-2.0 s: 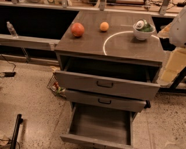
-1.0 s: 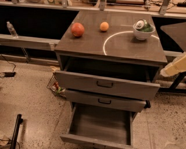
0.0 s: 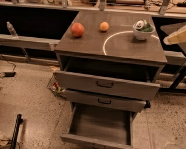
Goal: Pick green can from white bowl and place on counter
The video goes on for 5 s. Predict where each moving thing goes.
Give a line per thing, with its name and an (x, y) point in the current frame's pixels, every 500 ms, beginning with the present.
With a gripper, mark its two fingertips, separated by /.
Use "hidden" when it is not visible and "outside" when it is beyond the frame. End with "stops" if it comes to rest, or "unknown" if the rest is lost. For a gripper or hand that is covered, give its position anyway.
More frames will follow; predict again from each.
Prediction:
robot gripper: (164, 41)/(185, 7) (153, 49)/(184, 20) (149, 45)/(181, 22) (151, 35)/(178, 21) (154, 32)/(179, 23) (157, 33)/(179, 23) (161, 31)/(183, 20) (162, 28)/(185, 12) (160, 26)/(184, 7) (157, 24)/(180, 4) (153, 25)/(175, 2)

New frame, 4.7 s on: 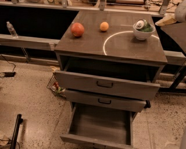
green can: (144, 26) (144, 26) (144, 26) (144, 26) (144, 26) (143, 26) (143, 26) (143, 25) (144, 22) (144, 23) (143, 24)
robot gripper: (155, 24)/(179, 3) (152, 25)/(173, 1) (149, 27)/(169, 0) (147, 29)/(166, 0) (145, 31)/(163, 0) (143, 31)/(161, 0) (142, 31)/(160, 0) (140, 29)/(156, 2) (139, 23)/(147, 7) (139, 27)/(152, 5) (139, 28)/(158, 2)

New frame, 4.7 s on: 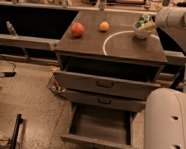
green can: (144, 23) (142, 24) (142, 25) (142, 25) (142, 25) (142, 25) (142, 25) (141, 25) (139, 26) (139, 25) (139, 21)
white bowl: (144, 30) (143, 31) (143, 31) (143, 31) (143, 31) (143, 31) (143, 31) (143, 31) (141, 32) stops
robot gripper: (139, 29)/(153, 4) (140, 28)/(161, 1) (139, 25)/(164, 0) (138, 24)/(163, 2) (136, 25)/(160, 6) (137, 24)/(154, 11) (139, 23)/(148, 16) (138, 26)/(145, 18) (135, 29)/(145, 19) (134, 29)/(146, 18) (134, 24)/(144, 15)

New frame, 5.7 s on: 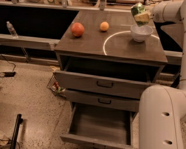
green can: (139, 15) (135, 11) (129, 10) (127, 11) (125, 13) (119, 18) (113, 24) (112, 30) (110, 36) (110, 39) (110, 42)
robot gripper: (134, 17)/(141, 12) (130, 12)/(137, 7) (124, 11)/(131, 5) (122, 13)/(129, 6) (120, 14)/(127, 7) (114, 19)/(121, 12) (109, 25)/(116, 17) (107, 31)/(114, 23) (105, 37)/(112, 29) (105, 40)/(116, 28) (104, 43)/(119, 26)

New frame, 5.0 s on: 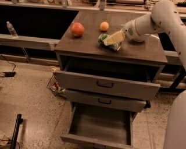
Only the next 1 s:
robot gripper: (104, 43)/(119, 26) (106, 41)/(121, 24) (107, 38)/(124, 22)

